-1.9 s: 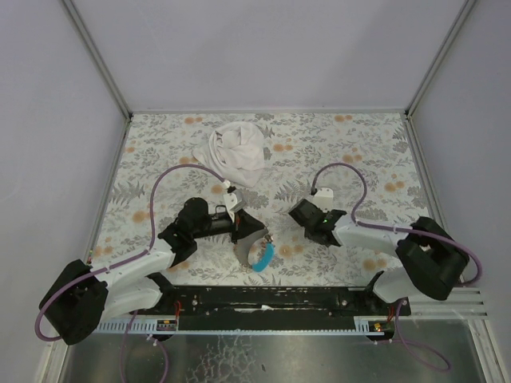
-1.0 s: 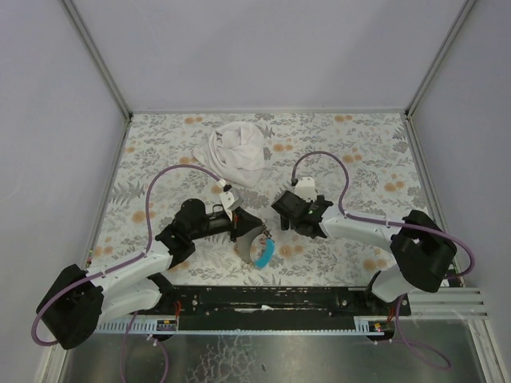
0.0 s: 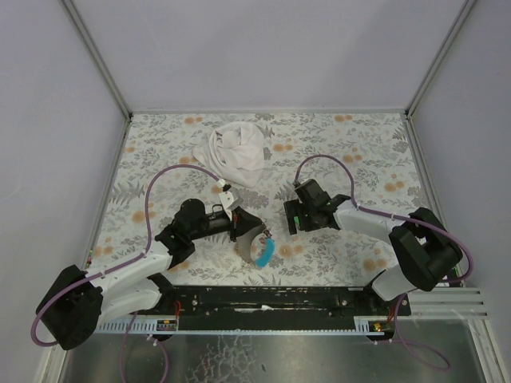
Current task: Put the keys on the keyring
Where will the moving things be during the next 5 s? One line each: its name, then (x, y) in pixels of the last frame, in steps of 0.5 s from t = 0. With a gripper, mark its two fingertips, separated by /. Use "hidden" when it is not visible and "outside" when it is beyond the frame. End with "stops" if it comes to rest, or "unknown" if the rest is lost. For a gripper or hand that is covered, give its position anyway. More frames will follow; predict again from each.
key with green tag: (297, 222) (295, 226) (294, 226) (297, 225) (301, 230) (303, 231) (302, 230) (301, 230) hidden (316, 228) (303, 223)
robot's right gripper: (291, 231)/(312, 226) (278, 234)/(298, 229) (274, 219)/(290, 213) (283, 215)/(299, 211) (297, 227)/(315, 224) (304, 229)/(316, 222) (304, 234)/(308, 227) (302, 233)/(305, 227) (301, 229)/(301, 229) (314, 230)/(314, 230) (299, 226)/(299, 225)

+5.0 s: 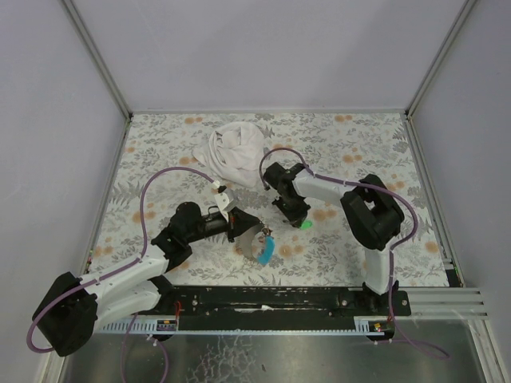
key with green tag: (303, 223) hidden hidden (291, 219) (291, 217) (291, 217) (290, 217) (289, 216) (287, 216) hidden (285, 230)
robot's right gripper: (299, 226)/(299, 226) (290, 221)/(299, 215) (292, 227)/(298, 222) (295, 224)/(299, 221) (292, 222)/(294, 220) (292, 222)/(294, 220) (292, 221)/(295, 218) (291, 219)/(292, 219) (291, 217)/(291, 217) (290, 213)/(290, 213) (285, 223)/(285, 223)

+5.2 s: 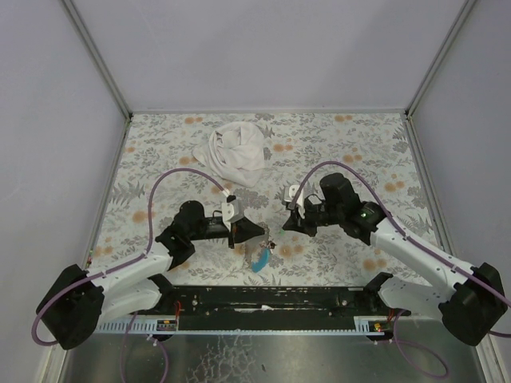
key with green tag: (285, 230) (280, 235) (279, 239) (278, 242) (278, 243) (278, 243) (279, 242) (286, 238) (300, 237) (304, 234) (301, 228)
robot's right gripper: (283, 227)/(283, 227) (279, 231)/(279, 231) (279, 235)/(279, 235) (279, 237)/(279, 237) (279, 239)/(279, 239) (279, 239)/(279, 239) (278, 239)/(278, 239) (285, 233)/(285, 233) (301, 239)/(301, 239) (299, 226)/(299, 226) (296, 222)/(299, 221)

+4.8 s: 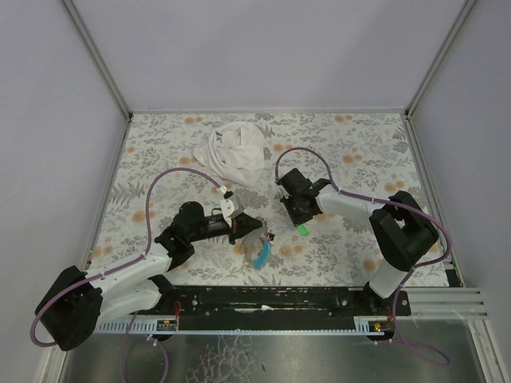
key with green tag: (301, 228) (300, 227) (300, 227) (300, 227) (301, 226) (298, 219) (289, 210) (281, 214) (278, 225) (276, 231) (275, 231)
robot's right gripper: (298, 223)/(298, 223) (296, 220)/(302, 218) (295, 220)/(299, 219) (297, 220)/(299, 220) (299, 221)/(299, 221) (298, 210)/(298, 210) (289, 201)/(289, 201) (278, 215)/(278, 215) (275, 228)/(275, 228) stops

